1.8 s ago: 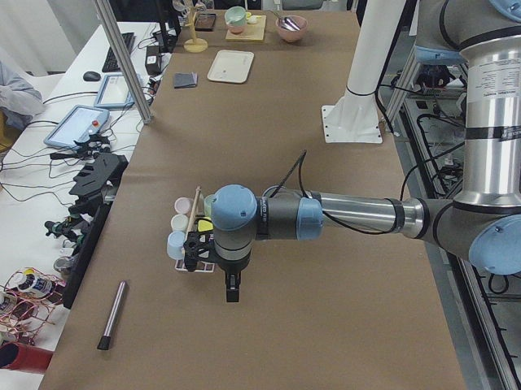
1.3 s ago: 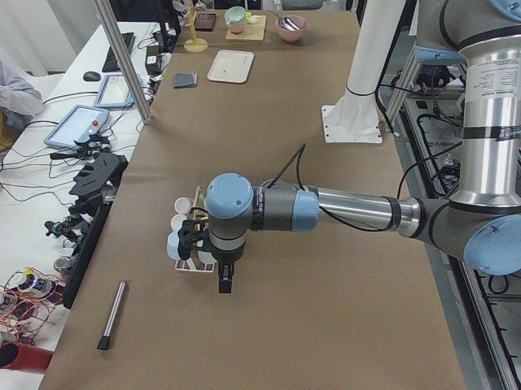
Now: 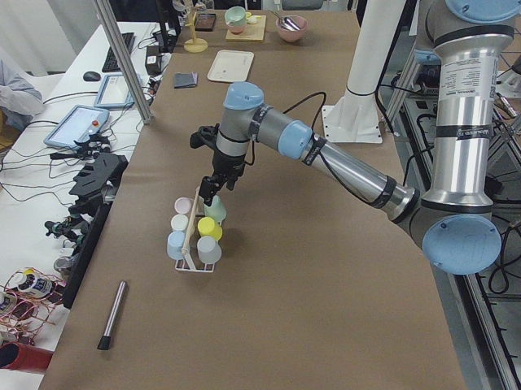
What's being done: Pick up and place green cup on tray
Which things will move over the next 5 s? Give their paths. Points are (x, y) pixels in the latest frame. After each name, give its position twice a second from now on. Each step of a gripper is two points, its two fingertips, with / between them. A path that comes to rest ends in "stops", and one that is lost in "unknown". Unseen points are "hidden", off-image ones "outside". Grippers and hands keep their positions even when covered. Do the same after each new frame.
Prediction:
robot's left gripper: (209, 207)/(228, 192) (198, 173)/(225, 178) (200, 155)/(220, 173) (216, 159)/(229, 175) (228, 173)/(238, 187) (228, 184)/(237, 198) (227, 189)/(235, 203) (224, 194)/(231, 208) (221, 196)/(226, 211) (219, 198)/(224, 215) (218, 193)/(223, 211)
robot's right gripper: (257, 6)/outside (258, 7)/outside (254, 11)/(256, 4) (246, 24)/(249, 18) (241, 38)/(242, 33) (243, 49)/(245, 44) (243, 53)/(245, 48) (241, 54)/(242, 50) stops

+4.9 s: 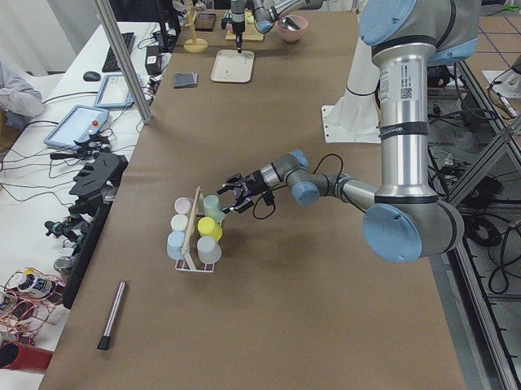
green cup: (215, 208) (215, 208) (215, 208) (215, 208) (214, 207) (213, 207) (212, 206) (211, 204) (211, 201) (210, 197) (209, 193)
cream tray: (233, 66) (227, 59) (221, 54) (216, 58) (223, 80) (229, 97) (232, 105) (236, 111) (238, 114) (239, 116) (240, 118)
robot's left gripper: (218, 194)/(223, 211) (216, 193)/(221, 210) (212, 196)/(217, 213) (209, 198)/(214, 215) (207, 199)/(212, 215) (206, 202)/(212, 218) (205, 206)/(211, 223) (205, 202)/(209, 219) (203, 202)/(207, 216) (202, 201)/(206, 213) (202, 194)/(205, 206)
robot's right gripper: (242, 53)/(242, 53) (237, 46)/(237, 45) (228, 32)/(228, 32) (225, 42)/(225, 42) (229, 63)/(229, 63) (234, 76)/(234, 76) (237, 86)/(237, 86) (241, 90)/(241, 90) (243, 94)/(243, 94) stops

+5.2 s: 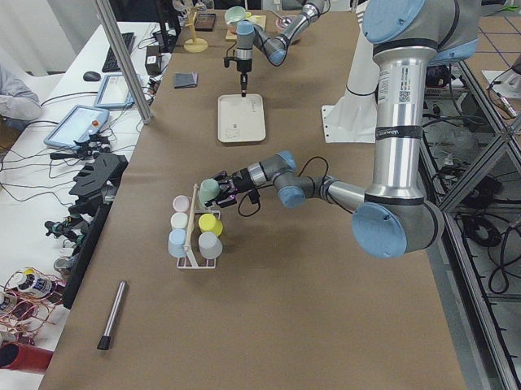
green cup: (209, 191) (206, 174) (203, 157) (202, 144) (208, 144) (220, 128) (227, 119) (233, 114) (239, 109) (240, 109) (238, 113)
robot's left gripper: (203, 192)/(205, 204) (203, 187)/(206, 200) (200, 162)/(203, 176) (193, 139)/(196, 156) (197, 140)/(204, 156) (206, 123)/(216, 131) (227, 123)/(237, 123) (236, 113)/(245, 111) (235, 108)/(242, 104) (231, 111)/(238, 105) (230, 116)/(235, 112)
robot's right gripper: (245, 97)/(245, 96) (246, 97)/(246, 97) (246, 98)/(246, 97) (246, 98)/(246, 94) (242, 93)/(243, 88) (235, 77)/(235, 72) (233, 59)/(231, 51) (230, 42)/(228, 33) (236, 30)/(233, 21) (252, 12)/(250, 5) (259, 5)/outside

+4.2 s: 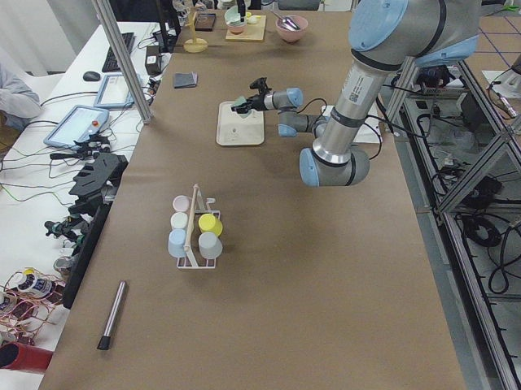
green cup: (241, 106) (239, 111) (238, 114) (239, 115) stops
robot's left gripper: (233, 109)/(240, 104) (230, 113)/(236, 108) (230, 119)/(236, 115) (231, 121)/(237, 116) (232, 119)/(237, 115) (233, 119)/(239, 114) (233, 118)/(239, 113) (233, 119)/(240, 113) stops
robot's right gripper: (244, 23)/(241, 15) (256, 7)/(255, 0) (261, 5)/outside (262, 5)/outside stops

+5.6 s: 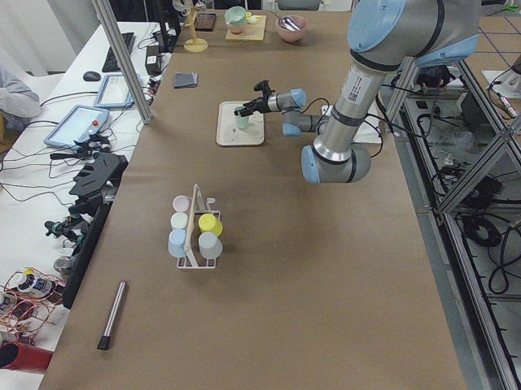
robot's left gripper: (236, 114)/(244, 107) (235, 106)/(244, 99) (234, 91)/(243, 86) (225, 91)/(236, 86) (198, 111)/(212, 102) (182, 162)/(194, 143) (200, 221)/(206, 195) (216, 255)/(221, 226) (240, 277)/(243, 247) (250, 286)/(253, 255) (252, 287)/(255, 257)

